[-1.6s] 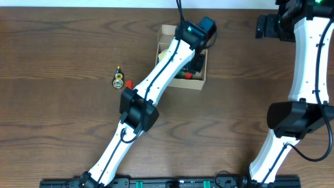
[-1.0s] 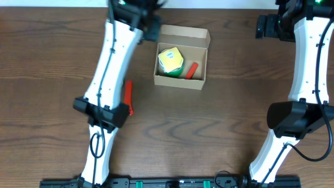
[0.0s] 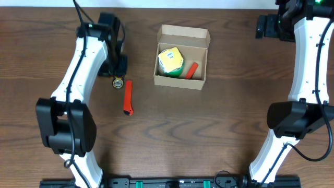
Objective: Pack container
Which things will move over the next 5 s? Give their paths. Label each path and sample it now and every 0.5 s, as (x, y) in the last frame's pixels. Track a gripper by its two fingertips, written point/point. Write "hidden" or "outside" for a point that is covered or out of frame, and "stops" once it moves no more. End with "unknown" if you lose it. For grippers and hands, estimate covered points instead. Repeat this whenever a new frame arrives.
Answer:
robot's left gripper: (111, 76)/(121, 77) (109, 79)/(131, 81) (100, 76)/(124, 76) (104, 78)/(126, 78) (106, 82)/(127, 82) (107, 81)/(127, 81) (106, 79)/(126, 79) (105, 81)/(123, 81) (107, 81)/(124, 81) (115, 80)/(129, 82) (118, 80)/(127, 81)

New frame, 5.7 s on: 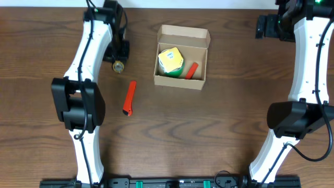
black and yellow correction tape: (119, 62) (153, 56) (189, 65) hidden hidden hidden hidden (197, 73) stops
robot's left gripper: (114, 60)/(122, 61) (151, 48)/(160, 51) (195, 58)/(202, 62) (194, 66)/(201, 69) (189, 70)/(196, 72) (183, 64)/(198, 70) (164, 50)/(178, 56) (142, 50)/(152, 53) (115, 69)/(130, 71) (120, 93)/(135, 96) (120, 96)/(137, 99)

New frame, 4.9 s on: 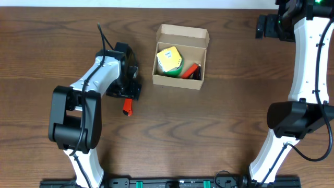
red utility knife: (129, 98) (129, 98) (128, 98) (127, 98) (126, 98) (128, 91) (139, 64) (164, 70) (181, 74) (174, 72) hidden
robot's left gripper: (120, 96)/(137, 100) (121, 96)/(137, 99) (123, 96)/(134, 97) (123, 96)/(133, 97) (125, 96)/(127, 96) (126, 88)/(128, 88) (139, 57)/(142, 57) (183, 69)/(185, 71) (187, 66)/(187, 69) (175, 68)/(176, 70) (177, 69)/(177, 71)

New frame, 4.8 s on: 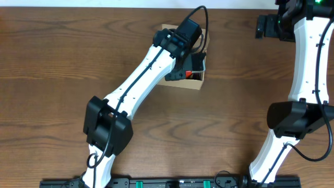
robot's left gripper: (174, 69)/(174, 71) (181, 65)/(181, 67) (181, 70)/(180, 72) (181, 64)/(179, 78) (176, 48)/(180, 63) (126, 24)/(139, 33) (98, 34)/(105, 35) (126, 47)/(126, 47) (125, 46)/(125, 46) (128, 35)/(129, 35) (130, 33)/(130, 33)
robot's right gripper: (258, 33)/(286, 37) (258, 33)/(286, 37) (258, 33)/(286, 37) (258, 33)/(286, 37) (258, 33)/(286, 37) (258, 31)/(286, 35) (254, 24)/(262, 26) (235, 40)/(235, 40) (225, 43)/(225, 43) (218, 37)/(218, 37) (213, 40)/(213, 40)

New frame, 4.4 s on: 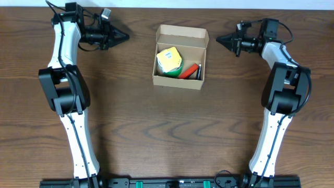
cardboard box with lid: (181, 58) (181, 57) (181, 57) (181, 56) (181, 51) (181, 48) (181, 50) (181, 51) (180, 52) (178, 53) (177, 58)
robot's left gripper: (128, 38)/(128, 37) (130, 33)/(130, 33) (139, 40)/(139, 40) (141, 39)/(141, 39) (146, 31)/(146, 31) (150, 32)/(150, 32) (163, 16)/(163, 16) (163, 10)/(163, 10) (159, 12)/(159, 12) (153, 31)/(153, 31) (148, 27)/(149, 27)
robot's right gripper: (218, 39)/(218, 39) (215, 39)/(215, 39) (205, 44)/(205, 44) (204, 40)/(204, 40) (204, 34)/(204, 34) (198, 28)/(198, 28) (196, 27)/(196, 27) (197, 18)/(197, 18) (189, 15)/(189, 15) (187, 15)/(187, 15) (176, 19)/(176, 19)

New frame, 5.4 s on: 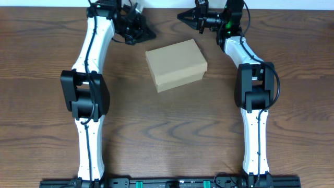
robot's left gripper: (155, 37)/(155, 37) (144, 21)/(144, 21) (120, 19)/(121, 19) (117, 26)/(117, 26) (125, 38)/(125, 38) (140, 62)/(141, 62) (144, 69)/(144, 69) (149, 68)/(149, 68) (155, 73)/(156, 73) (159, 78)/(159, 78) (158, 69)/(158, 69)
robot's right gripper: (178, 18)/(178, 18) (183, 3)/(183, 3) outside outside (190, 13)/(190, 13) (198, 38)/(198, 38) (202, 52)/(202, 52) (201, 57)/(201, 57) (199, 57)/(199, 57) (195, 66)/(195, 66) (197, 46)/(197, 46)

